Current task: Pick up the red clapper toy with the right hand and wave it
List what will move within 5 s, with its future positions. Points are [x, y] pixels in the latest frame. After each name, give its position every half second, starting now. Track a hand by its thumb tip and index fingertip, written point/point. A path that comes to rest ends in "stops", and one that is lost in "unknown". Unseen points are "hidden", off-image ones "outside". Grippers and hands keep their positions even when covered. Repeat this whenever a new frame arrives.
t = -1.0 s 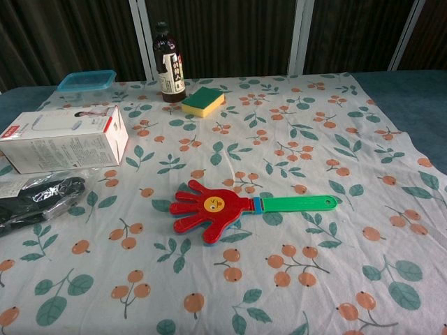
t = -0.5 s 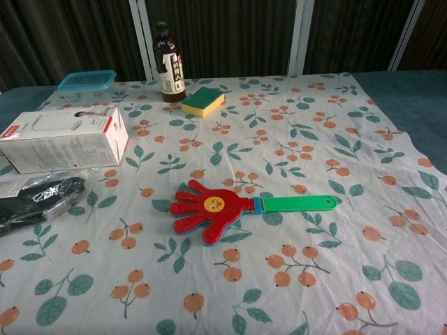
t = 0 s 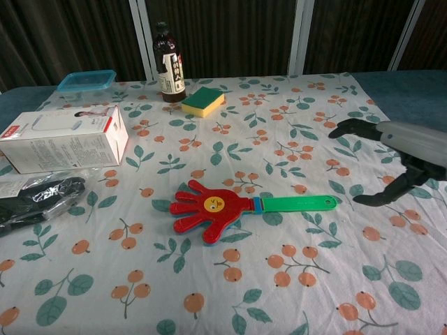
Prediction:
red hand-shaped clapper toy with green handle: [239, 209] [239, 209] [239, 209] [239, 209] [236, 207] [227, 190] [231, 141] [281, 76] [222, 150] [260, 63] [295, 98]
right robot hand: [354, 199]/[330, 137] [286, 206]/[271, 173] [277, 212]/[267, 189] [271, 216]/[264, 197] [268, 213]/[262, 196] [260, 196]/[256, 178] [259, 153]/[257, 137] [287, 79]/[283, 66] [268, 161]/[262, 141] [298, 82]/[294, 65] [308, 90]/[302, 82]

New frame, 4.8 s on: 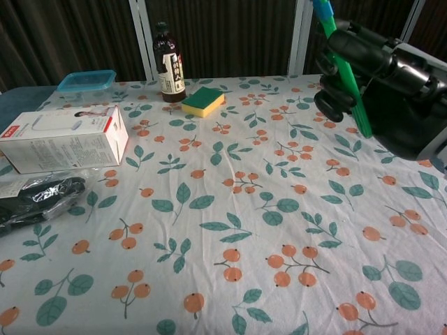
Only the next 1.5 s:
red hand-shaped clapper toy with green handle: [340, 59] [228, 156] [251, 177] [277, 191]
right robot hand: [331, 38]/[325, 38] [272, 167]/[267, 148] [288, 178]/[283, 159] [329, 192]/[307, 126]

